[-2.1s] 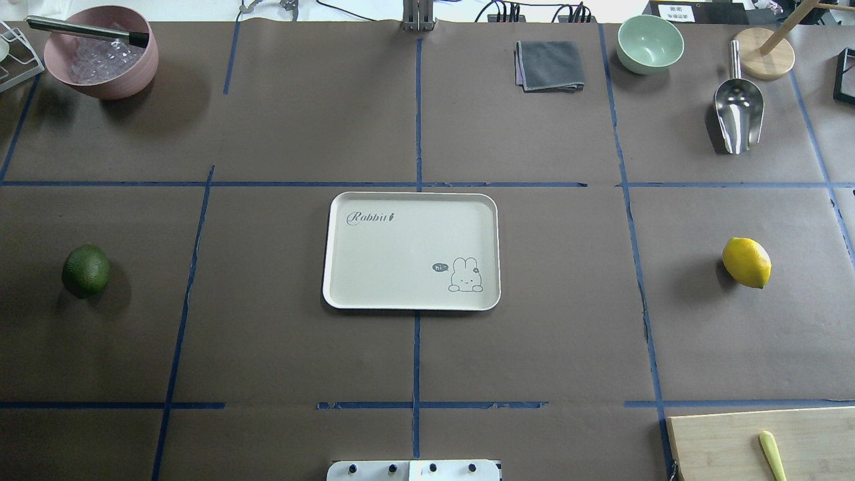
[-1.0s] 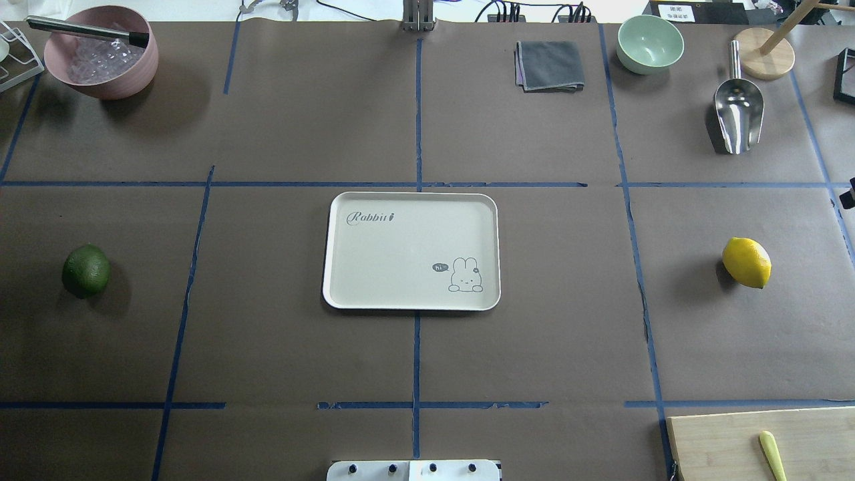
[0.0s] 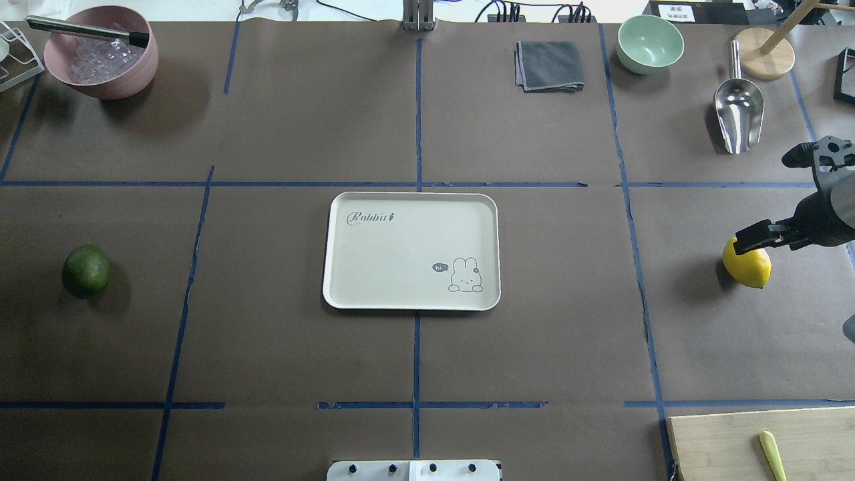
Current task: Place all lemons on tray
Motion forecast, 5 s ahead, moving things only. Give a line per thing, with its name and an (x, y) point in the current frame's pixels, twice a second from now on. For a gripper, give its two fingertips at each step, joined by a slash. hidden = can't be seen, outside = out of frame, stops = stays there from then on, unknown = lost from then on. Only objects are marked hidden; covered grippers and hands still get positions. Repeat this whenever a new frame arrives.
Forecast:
yellow lemon: (747, 262) (747, 262) (747, 262) (747, 262) (677, 256) (603, 250) (536, 246) (505, 253) (474, 259) (466, 261) (466, 261)
robot's left gripper: outside outside outside outside outside outside outside outside outside outside/(29, 232) (32, 255)/(83, 254)
robot's right gripper: (738, 248)/(789, 244) (730, 258)/(777, 251) (729, 263)/(775, 252) (725, 268)/(769, 257) (721, 273)/(754, 265) (639, 249)/(672, 245) (500, 240)/(534, 245) (452, 250)/(485, 260) (450, 259)/(486, 270) (450, 241)/(498, 256) (485, 225)/(535, 242)

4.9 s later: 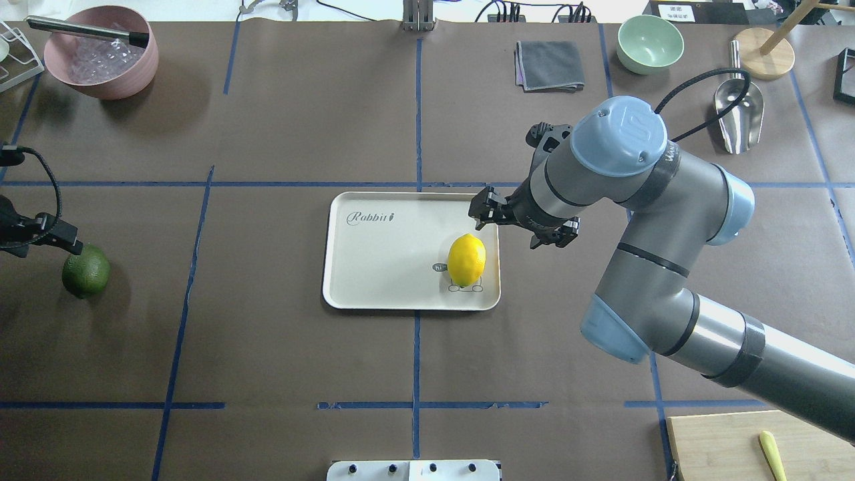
dark green lemon: (85, 271) (85, 271) (85, 271) (98, 267) (189, 249) (305, 240) (359, 244) (371, 252) stops
robot's left gripper: (24, 252)/(75, 250) (53, 260)/(103, 259) (62, 269)/(111, 270) (77, 271)/(112, 271) (164, 237)/(198, 234) (302, 242)/(336, 237) (348, 244)/(381, 239) (357, 254)/(390, 250) (348, 247)/(395, 241) (303, 221)/(351, 213) (163, 206)/(211, 210)
robot's right gripper: (479, 226)/(528, 243) (492, 227)/(541, 243) (492, 227)/(542, 243) (493, 224)/(543, 240) (525, 210)/(575, 225) (557, 207)/(608, 221) (570, 208)/(620, 222) (574, 209)/(625, 223) (580, 206)/(630, 221) (614, 196)/(665, 207) (706, 195)/(759, 197)

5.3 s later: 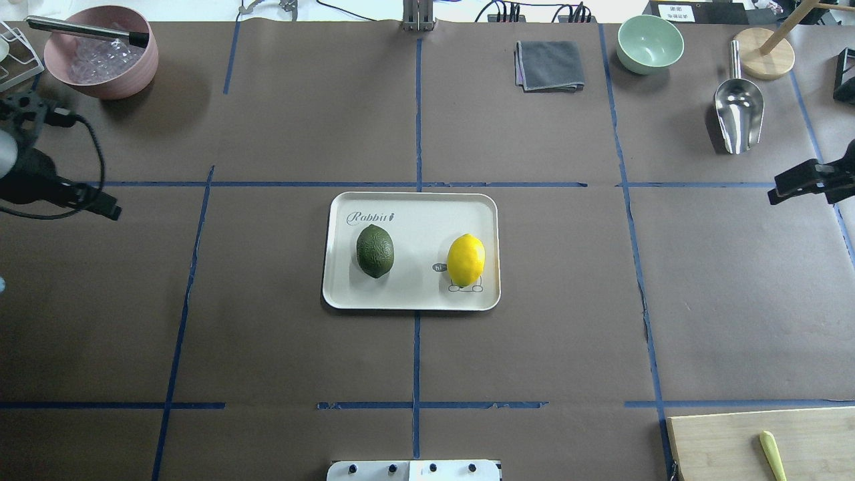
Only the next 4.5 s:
robot's left gripper: (63, 201)/(112, 214) outside outside outside outside stops
robot's right gripper: (772, 199)/(825, 198) (846, 219)/outside outside stops

